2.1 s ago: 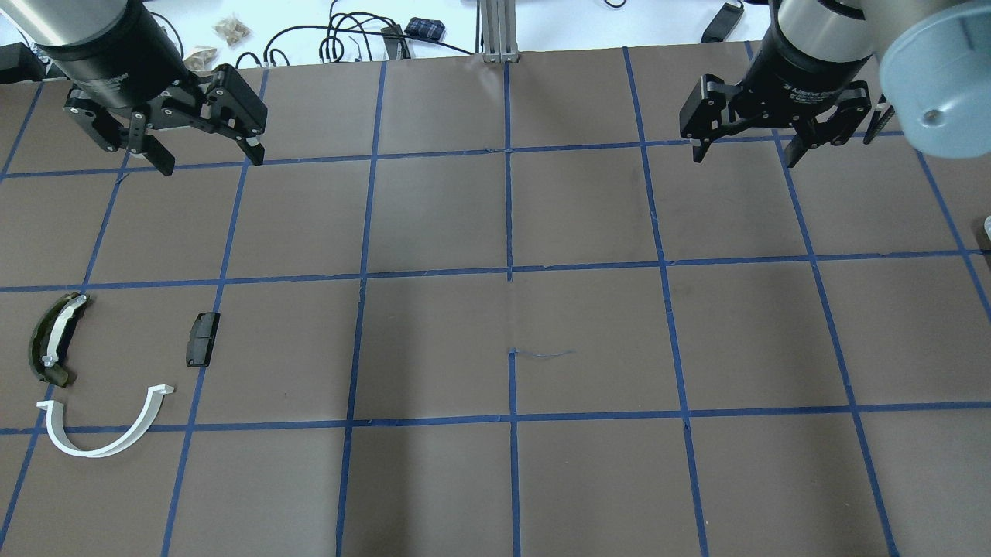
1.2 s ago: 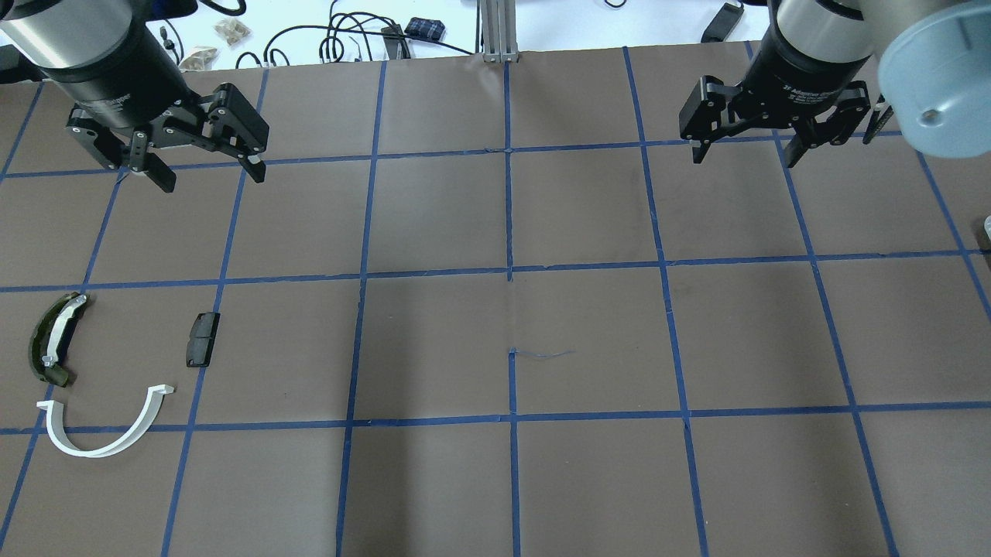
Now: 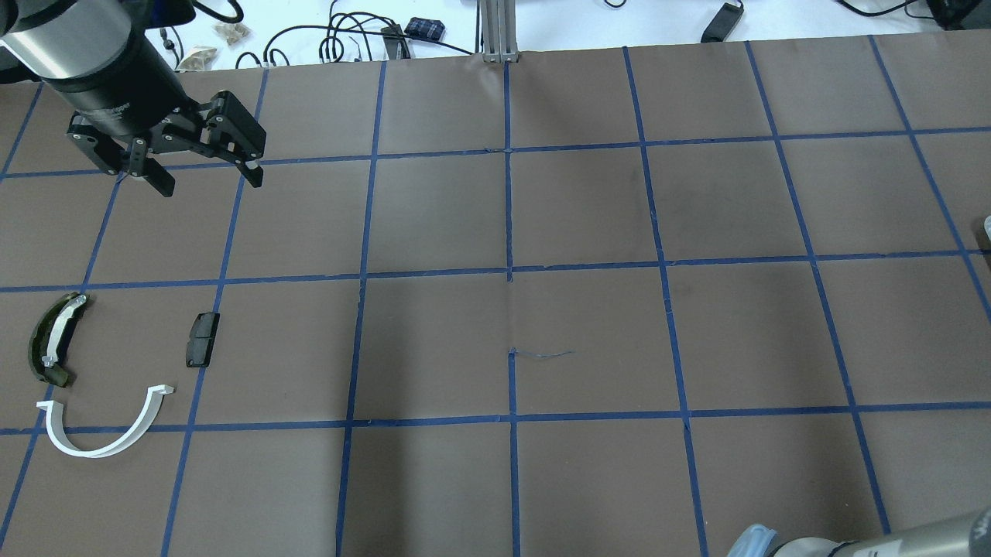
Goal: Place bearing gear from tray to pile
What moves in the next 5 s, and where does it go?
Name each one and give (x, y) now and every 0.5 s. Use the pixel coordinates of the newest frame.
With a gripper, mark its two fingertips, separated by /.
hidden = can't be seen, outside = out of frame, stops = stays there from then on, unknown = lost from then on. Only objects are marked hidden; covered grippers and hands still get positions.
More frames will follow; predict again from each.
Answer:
small black bearing gear: hidden hidden hidden hidden hidden hidden hidden (886, 179) (739, 203) (569, 229) (543, 251)
robot's right gripper: outside outside outside outside outside outside outside (911, 183)/(923, 175) (733, 178)/(748, 174) (565, 226)/(580, 225) (513, 276)/(527, 276)

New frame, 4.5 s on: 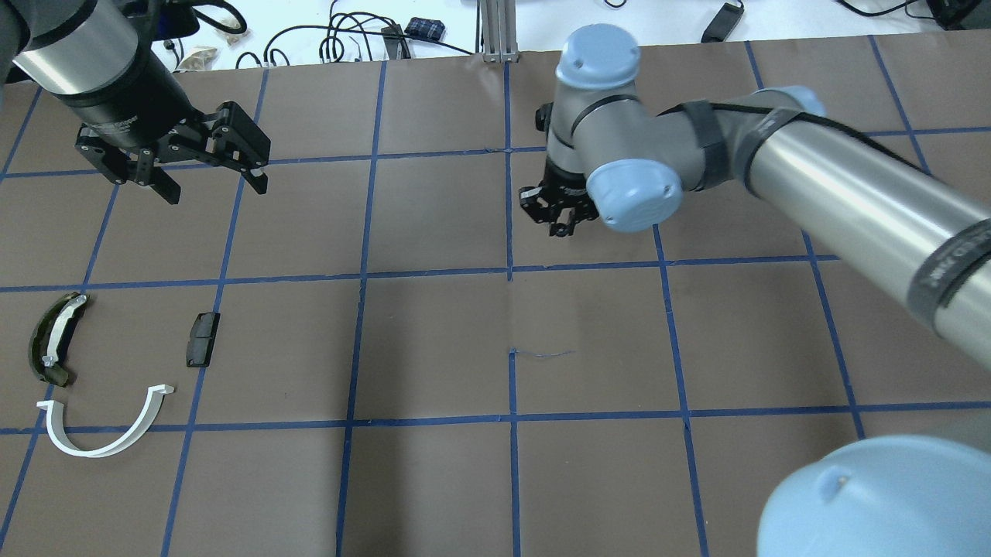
small black bearing gear: (561, 231) (542, 252) (524, 274) stops
robot's left gripper: (183, 198)/(262, 188) (183, 198)/(262, 188) (182, 199)/(262, 190) (221, 212)/(295, 200) (379, 217)/(442, 198) (468, 247)/(524, 228) (492, 273)/(543, 258) (502, 285)/(551, 271) (507, 290)/(547, 279) (509, 283)/(533, 278) (512, 283)/(527, 279)
robot's right gripper: (559, 229)/(574, 229) (513, 277)/(527, 277) (548, 233)/(591, 231) (733, 175)/(792, 164) (941, 197)/outside outside outside outside outside outside outside

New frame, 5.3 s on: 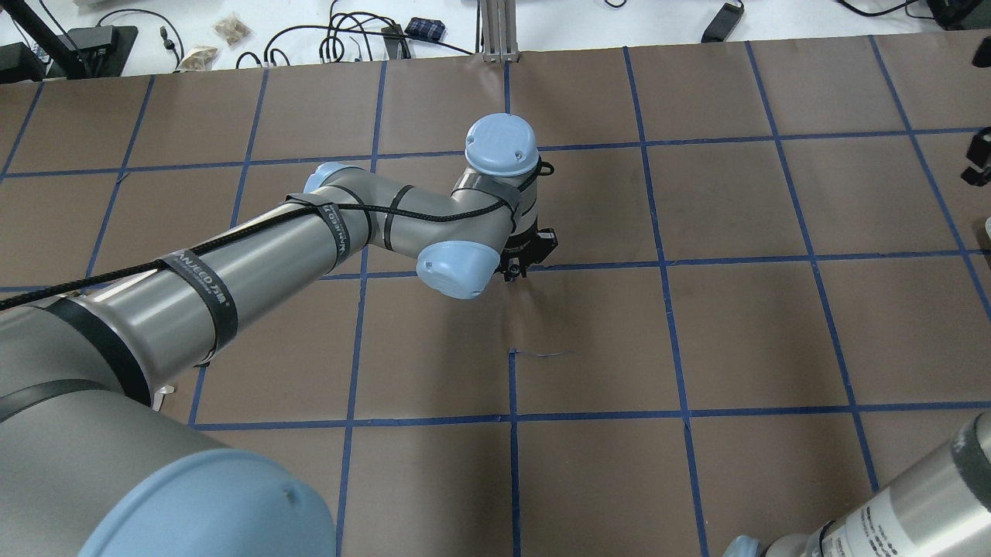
small black bearing gear: (514, 274) (389, 237) (258, 253) (187, 275) (170, 298) (152, 320) (149, 325) (149, 325) (149, 325) hidden hidden
small black bearing gear: (971, 178) (806, 157) (618, 192) (521, 222) (508, 242) (495, 262) stops
robot's left gripper: (505, 275)/(519, 272) (390, 238)/(405, 237) (254, 242)/(270, 243) (152, 295)/(166, 296) (135, 323)/(147, 323) (121, 309)/(151, 311) (152, 221)/(202, 219) (307, 217)/(363, 208) (404, 260)/(457, 249) (437, 266)/(490, 254) (450, 268)/(498, 258)
robot's right gripper: (973, 179)/(986, 174) (808, 155)/(823, 153) (609, 184)/(625, 186) (484, 237)/(499, 239) (493, 260)/(514, 261) (530, 188)/(590, 189) (623, 126)/(702, 116) (657, 135)/(740, 122) stops

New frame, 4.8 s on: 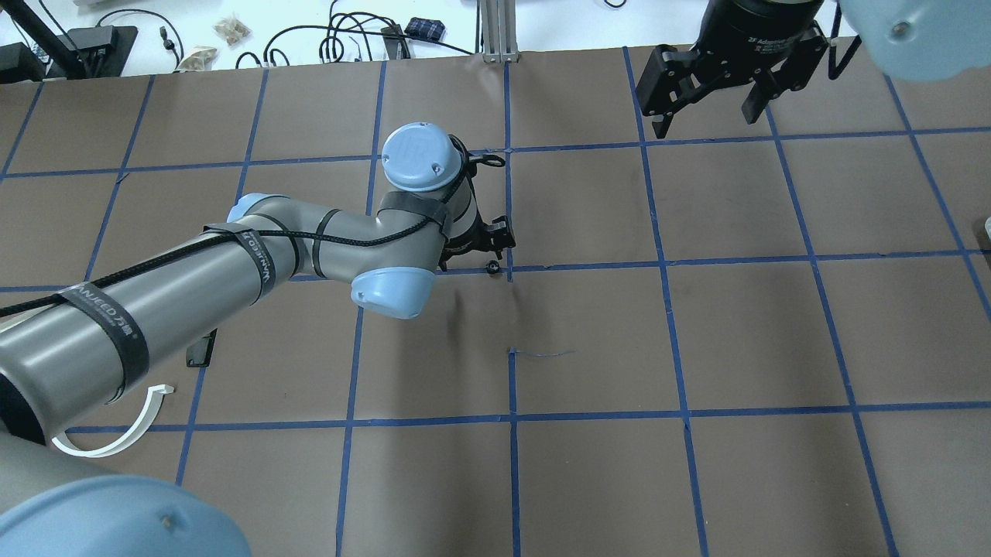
small black bearing gear: (492, 266) (492, 266) (492, 266) (492, 266) (492, 269) (404, 254) (264, 244) (156, 283) (145, 301) (134, 320) (128, 331)
robot's left gripper: (446, 265)/(496, 254) (457, 270)/(500, 262) (471, 270)/(501, 265) (475, 273)/(501, 269) (485, 277)/(498, 275) (425, 240)/(439, 240) (246, 248)/(260, 248) (120, 309)/(134, 309) (95, 340)/(108, 340) (113, 339)/(124, 339) (121, 338)/(132, 337)

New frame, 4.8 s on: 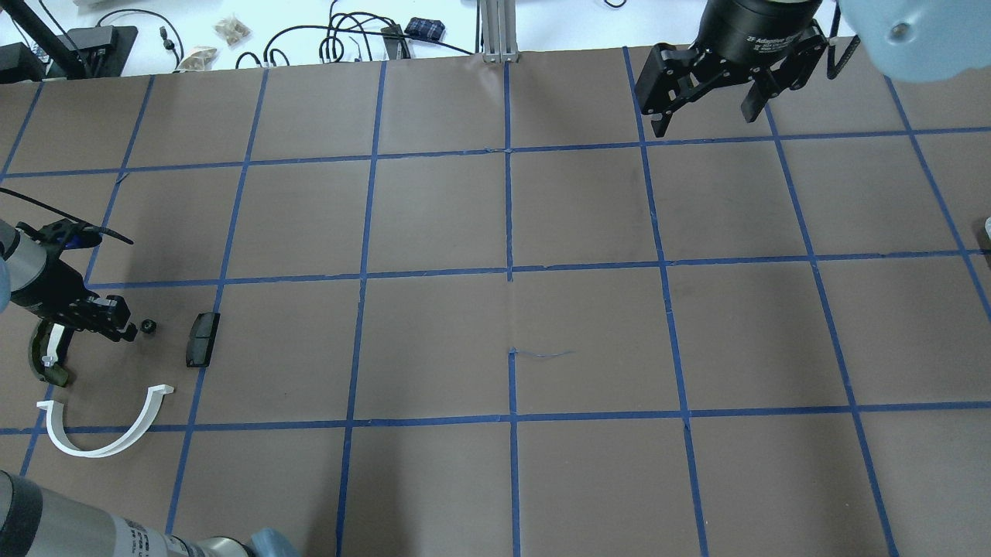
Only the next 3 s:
robot's left gripper: (121, 338)/(132, 337) (120, 336)/(131, 336) (116, 332)/(137, 331) (117, 279)/(150, 277) (166, 222)/(213, 215) (237, 205)/(299, 198) (231, 203)/(300, 199)

